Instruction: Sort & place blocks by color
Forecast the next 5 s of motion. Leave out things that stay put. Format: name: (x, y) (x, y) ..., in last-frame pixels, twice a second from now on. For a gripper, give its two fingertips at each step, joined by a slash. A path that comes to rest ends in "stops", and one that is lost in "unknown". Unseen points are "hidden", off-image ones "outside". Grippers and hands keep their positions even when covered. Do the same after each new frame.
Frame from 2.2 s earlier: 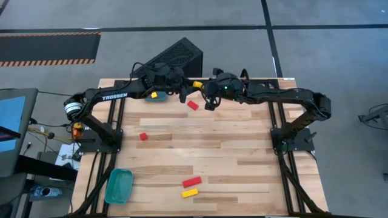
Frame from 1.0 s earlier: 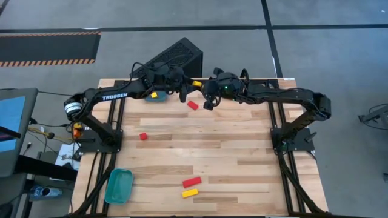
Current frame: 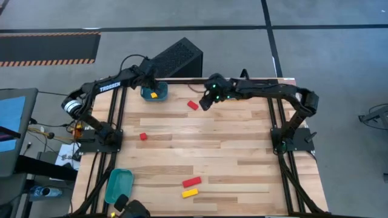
robot's left gripper: (153, 83)/(156, 85) (151, 88)/(157, 91) (156, 83)/(162, 86) (166, 105)/(171, 108) (166, 123)/(171, 129) (165, 153)/(167, 161) (172, 179)/(173, 187) (174, 183)/(175, 193) (175, 183)/(175, 193) (175, 181)/(175, 190) (173, 184)/(173, 193)
robot's right gripper: (200, 101)/(205, 96) (199, 106)/(204, 101) (200, 116)/(203, 111) (192, 137)/(192, 132) (193, 163)/(193, 158) (193, 191)/(193, 185) (194, 199)/(193, 187) (194, 200)/(192, 189) (192, 195)/(191, 185) (193, 197)/(191, 186) (196, 191)/(195, 184)

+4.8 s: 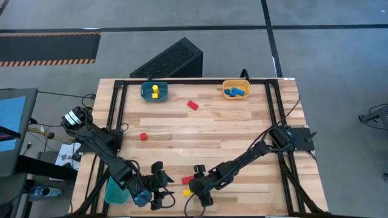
long yellow block: (191, 193) (190, 188) (200, 165) (205, 148) (201, 122) (200, 99) (199, 83) stops
robot's left gripper: (174, 183)/(174, 192) (173, 184)/(173, 193) (182, 175)/(183, 184) (182, 139)/(184, 148) (193, 115)/(195, 122) (186, 90)/(188, 98) (189, 80)/(189, 87) (195, 77)/(194, 87) (197, 75)/(196, 86) (198, 79)/(197, 86) (197, 82)/(197, 85)
robot's right gripper: (194, 194)/(193, 183) (198, 190)/(197, 186) (201, 172)/(200, 168) (209, 155)/(209, 151) (201, 125)/(202, 121) (200, 101)/(201, 98) (202, 88)/(203, 84) stops

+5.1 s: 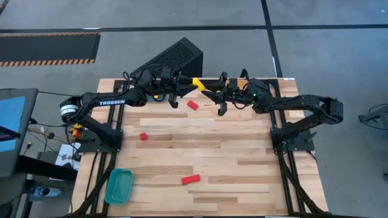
long yellow block: (199, 84) (192, 79) (172, 81) (163, 84) (157, 87) (158, 91) (159, 94) stops
robot's left gripper: (197, 82)/(197, 85) (190, 77)/(190, 79) (171, 80)/(172, 82) (159, 86)/(160, 87) (154, 85)/(156, 87) (155, 88)/(160, 92) (159, 66)/(163, 70) (157, 66)/(161, 70) (155, 78)/(160, 81) (154, 76)/(159, 80) (154, 73)/(159, 77)
robot's right gripper: (202, 91)/(202, 87) (203, 84)/(204, 78) (203, 90)/(206, 86) (199, 96)/(202, 94) (200, 93)/(203, 92) (202, 102)/(206, 100) (198, 107)/(203, 102) (194, 107)/(200, 101) (192, 108)/(198, 102) (193, 108)/(198, 102) (194, 113)/(194, 110)

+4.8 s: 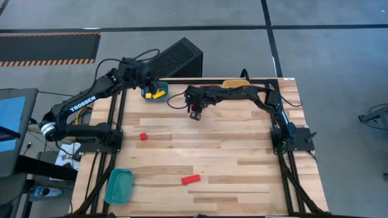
short red block: (193, 105) hidden hidden hidden (207, 120) (207, 120) (207, 120) (202, 113) (203, 95) (200, 93) (199, 94)
robot's left gripper: (153, 74)/(158, 78) (153, 75)/(158, 79) (152, 77)/(158, 80) (151, 76)/(157, 80) (151, 76)/(157, 79) (160, 78)/(165, 82) (159, 81)/(164, 85) (162, 81)/(167, 85) (185, 84)/(188, 87) (192, 87)/(193, 90) (193, 89)/(195, 92)
robot's right gripper: (194, 109)/(196, 104) (195, 111)/(195, 110) (195, 107)/(195, 107) (207, 116)/(207, 116) (222, 134)/(222, 134) (208, 119)/(210, 115) (204, 126)/(208, 120) (205, 128)/(207, 125) (201, 99)/(203, 95) (199, 96)/(201, 91) (198, 97)/(200, 92)

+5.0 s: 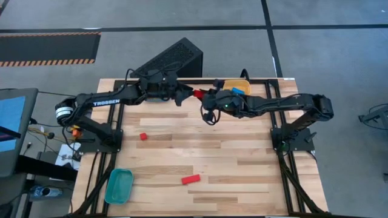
short red block: (199, 94) (199, 94) (199, 94) (199, 92) (199, 91) (199, 90) (193, 88) (180, 92) (167, 114) (149, 143) (133, 165)
robot's left gripper: (193, 89)/(195, 92) (193, 91)/(196, 94) (192, 89)/(196, 91) (198, 92)/(201, 94) (197, 89)/(200, 91) (198, 89)/(199, 90) (193, 87)/(194, 87) (177, 88)/(178, 88) (165, 114)/(166, 115) (147, 142)/(147, 143) (132, 163)/(132, 165)
robot's right gripper: (198, 97)/(200, 92) (198, 97)/(199, 92) (198, 96)/(200, 91) (199, 95)/(200, 89) (199, 95)/(200, 90) (199, 93)/(200, 87) (209, 94)/(215, 87) (217, 99)/(221, 95) (214, 102)/(216, 98) (200, 124)/(201, 121) (188, 133)/(190, 131)

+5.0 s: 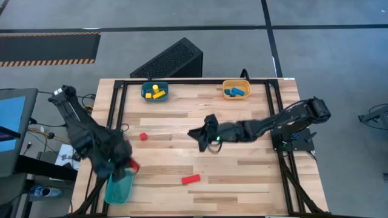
short red block: (133, 165) (128, 171) (123, 178) (120, 181) (121, 181) hidden (121, 183) stops
long red block: (191, 179) (191, 179) (191, 179) (191, 179) (191, 179) (191, 179) (190, 169) (185, 150) (180, 149) (176, 147) (176, 153)
robot's left gripper: (132, 163)/(132, 165) (117, 179)/(117, 181) (116, 182)/(116, 185) (122, 171)/(123, 178) (122, 174)/(124, 181) (135, 170)/(137, 175) (150, 162)/(152, 168) (172, 148)/(173, 155) (175, 140)/(176, 153) (176, 142)/(177, 149) (176, 149)/(176, 154)
robot's right gripper: (188, 133)/(190, 131) (179, 156)/(182, 154) (184, 168)/(186, 165) (191, 187)/(192, 179) (192, 186)/(192, 174) (196, 183)/(195, 173) (195, 173)/(195, 169) (189, 154)/(190, 149) (183, 152)/(183, 147) (180, 152)/(180, 147) (180, 159)/(181, 153)

